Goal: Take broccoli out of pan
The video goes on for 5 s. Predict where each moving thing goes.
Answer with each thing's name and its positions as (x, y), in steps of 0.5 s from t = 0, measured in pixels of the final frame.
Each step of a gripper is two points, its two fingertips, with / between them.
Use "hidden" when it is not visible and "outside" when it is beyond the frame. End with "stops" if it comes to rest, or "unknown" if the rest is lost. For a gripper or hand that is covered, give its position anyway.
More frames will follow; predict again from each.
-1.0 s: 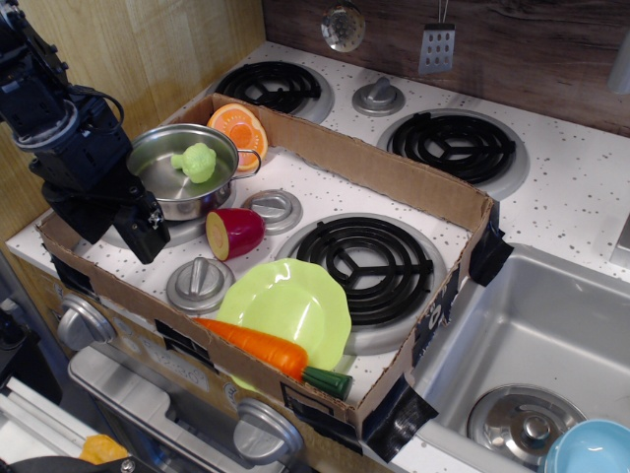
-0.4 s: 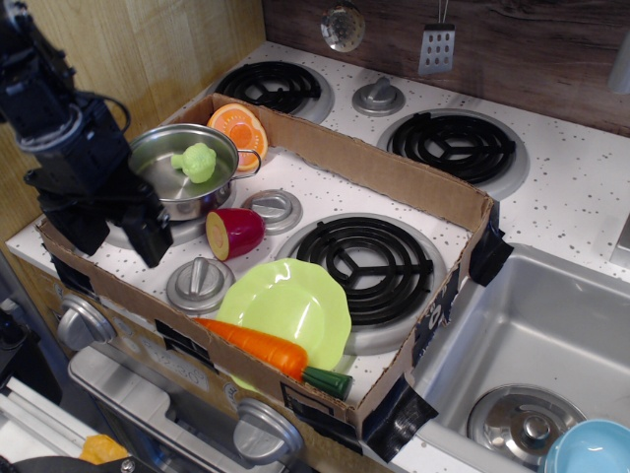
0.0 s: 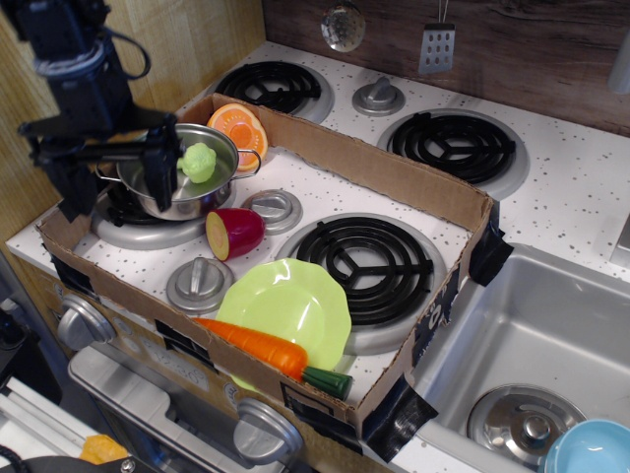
green toy broccoli: (195, 163) (195, 163) (195, 163) (194, 165) (190, 165) (178, 167) (166, 169) (156, 146) (215, 145) (281, 171) (297, 232)
black robot gripper: (82, 214)/(163, 209) (116, 173)/(195, 172) (144, 163)/(219, 168) (149, 178)/(220, 183) (154, 181)/(217, 186) (143, 183)/(204, 189) (132, 184)/(192, 192) (122, 164)/(183, 174) (178, 166)/(243, 170) (241, 195)/(310, 198) (260, 259)/(326, 258)

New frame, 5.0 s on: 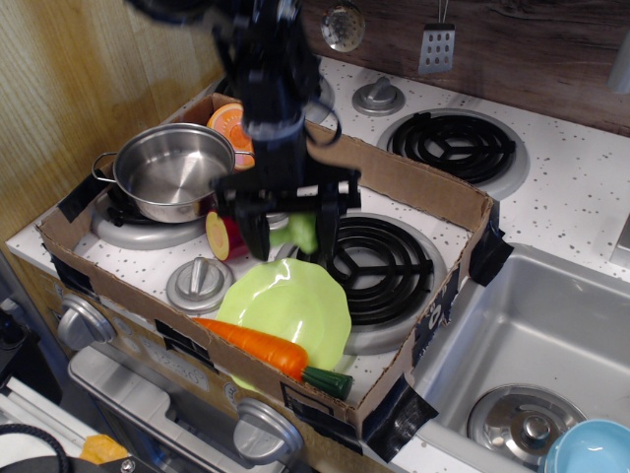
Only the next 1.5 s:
green toy broccoli: (297, 232) (325, 246) (363, 251) (363, 251)
black robot gripper: (260, 259)/(326, 258) (284, 267)/(352, 269) (293, 245)/(373, 254) (289, 230)/(372, 242)

